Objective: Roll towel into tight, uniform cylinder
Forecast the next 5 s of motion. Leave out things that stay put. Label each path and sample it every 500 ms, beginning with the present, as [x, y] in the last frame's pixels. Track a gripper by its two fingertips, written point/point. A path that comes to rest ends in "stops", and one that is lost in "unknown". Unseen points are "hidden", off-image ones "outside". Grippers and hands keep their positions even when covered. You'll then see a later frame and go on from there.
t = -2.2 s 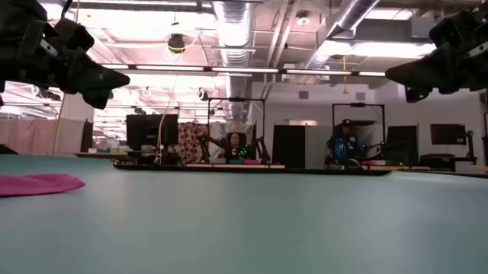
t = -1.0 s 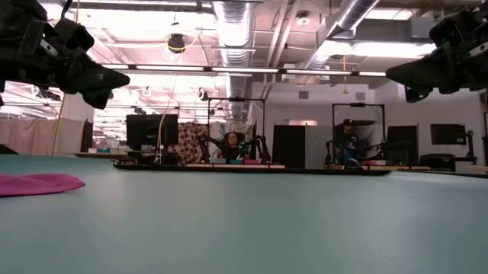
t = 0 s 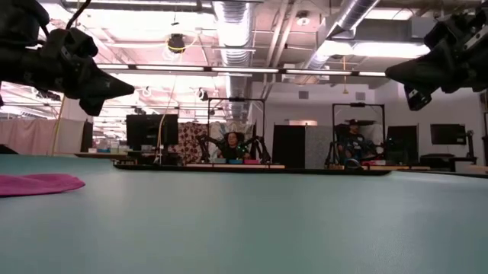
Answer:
magenta towel: [19, 185] [19, 185] [19, 185] [19, 185] [19, 185] [19, 185] [19, 185] [32, 165] [46, 145] [114, 146] [208, 141]
robot's left gripper: [132, 87]/[132, 87] [114, 29]/[112, 27] outside [112, 89]/[103, 79] [81, 146]/[67, 143] [95, 151]/[74, 152] [95, 175]/[74, 176] [73, 189]/[64, 189] [165, 121]/[165, 121] [249, 16]/[249, 16] [254, 15]/[254, 15]
robot's right gripper: [386, 82]/[384, 84] [385, 80]/[383, 83] [385, 85]/[383, 88] [385, 89]/[383, 91] [386, 91]/[384, 93] [388, 91]/[386, 93] [389, 91]/[387, 93] [389, 90]/[387, 92] [389, 87]/[386, 89] [381, 87]/[379, 89] [356, 127]/[356, 129]

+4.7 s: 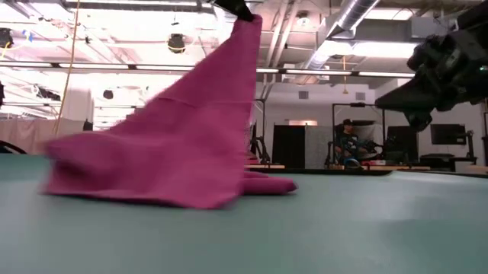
magenta towel: [183, 145] [225, 139] [226, 140] [222, 140] [219, 139] [215, 139] [236, 122] [273, 103] [265, 96] [261, 100] [256, 104]
robot's left gripper: [253, 15]/[253, 15] [253, 19]/[253, 19] [249, 23]/[249, 23] [248, 27]/[248, 27] [249, 27]/[249, 27] [248, 27]/[248, 27] [233, 9]/[233, 9] outside outside [189, 4]/[189, 4] [146, 40]/[146, 40]
robot's right gripper: [373, 113]/[372, 115] [330, 137]/[330, 138] [292, 180]/[297, 186] [286, 167]/[296, 181] [281, 167]/[291, 180] [257, 184]/[262, 188] [293, 79]/[293, 79] [335, 5]/[335, 5] outside outside outside

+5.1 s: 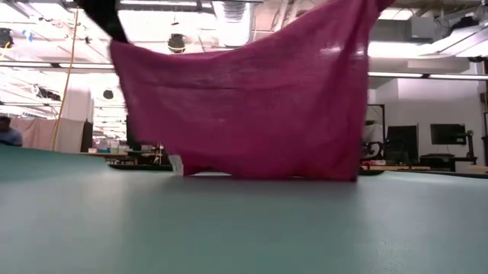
magenta towel: [255, 105] [236, 113] [233, 110] [241, 95] [246, 83] [243, 90] [242, 105] [249, 109] [240, 126] [233, 149] [233, 170]
robot's left gripper: [132, 46]/[132, 46] [135, 21]/[135, 21] [151, 4]/[151, 4] outside outside [172, 14]/[172, 14] [139, 60]/[139, 60] [93, 47]/[93, 47] [105, 63]/[105, 63] [100, 95]/[100, 95] [104, 120]/[102, 121]
robot's right gripper: outside [379, 23]/[379, 23] [346, 39]/[346, 39] outside [349, 21]/[349, 21] [326, 17]/[326, 17] [349, 35]/[349, 35] [434, 9]/[434, 9] [391, 61]/[391, 61] [386, 100]/[386, 100] [378, 130]/[379, 126]

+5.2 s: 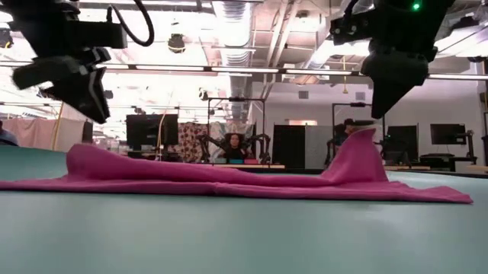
magenta towel: [233, 178] [233, 178] [233, 178] [233, 178] [234, 178] [236, 178] [238, 178] [260, 168] [277, 160] stops
robot's left gripper: [110, 117]/[106, 122] [119, 67]/[109, 68] [65, 102]/[29, 111] outside [5, 175]/outside [33, 193]/outside [14, 209]/[13, 210] [45, 157]/[45, 157] [31, 179]/[27, 181] [45, 189]/[13, 208] [33, 198]/[32, 198]
robot's right gripper: [373, 128]/[376, 121] [374, 87]/[371, 79] [423, 103]/[406, 103] [442, 160]/[419, 153] [430, 216]/[413, 203] [433, 225]/[415, 212] [425, 225]/[419, 219] [409, 172]/[408, 172] [382, 110]/[382, 110] stops

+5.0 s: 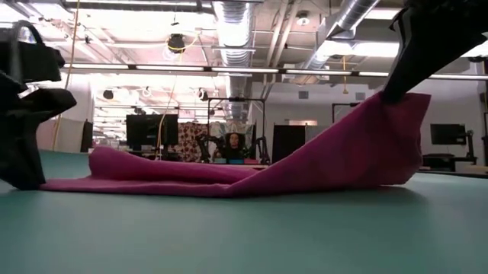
magenta towel: [281, 160] [252, 129] [239, 110] [244, 112] [265, 133] [329, 153] [322, 151] [306, 179] [297, 201] [293, 200] [282, 198]
robot's left gripper: [33, 198]/[32, 198] [83, 76]/[83, 76] [132, 48]/[132, 48] [159, 56]/[159, 56] [163, 97]/[163, 97] [112, 152]/[112, 152] [147, 123]/[147, 123] [151, 122]/[151, 122] [160, 136]/[160, 136] [154, 165]/[154, 165] [168, 162]/[168, 162]
robot's right gripper: [382, 110]/[382, 109] [366, 60]/[366, 60] [340, 48]/[340, 48] [321, 59]/[321, 59] [339, 90]/[339, 90] [387, 118]/[387, 118] [311, 78]/[311, 78] [255, 55]/[252, 65] [256, 82]/[255, 86] [258, 95]/[258, 96] [257, 103]/[258, 103]

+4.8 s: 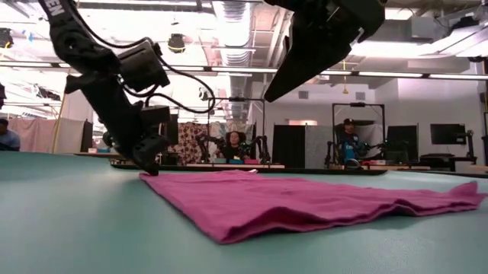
magenta towel: [285, 199] [276, 198] [274, 198] [274, 198] [274, 197] [275, 196] [283, 194] [288, 193] [261, 191] [193, 188] [166, 186]
robot's left gripper: [154, 173]/[154, 173] [191, 141]/[191, 141] [176, 84]/[176, 84] [167, 88]/[167, 88] [164, 92]/[164, 92] [162, 94]/[162, 94] [159, 99]/[159, 99] [164, 115]/[164, 115] [201, 173]/[201, 173] [148, 179]/[148, 179] [150, 126]/[150, 126]
robot's right gripper: [262, 99]/[261, 100] [256, 119]/[258, 118] [235, 122]/[235, 122] [233, 158]/[233, 158] [232, 169]/[232, 169] [252, 182]/[252, 182] [274, 177]/[275, 177] [280, 85]/[281, 86] [314, 18]/[315, 19] [310, 40]/[311, 41] [279, 26]/[279, 26]

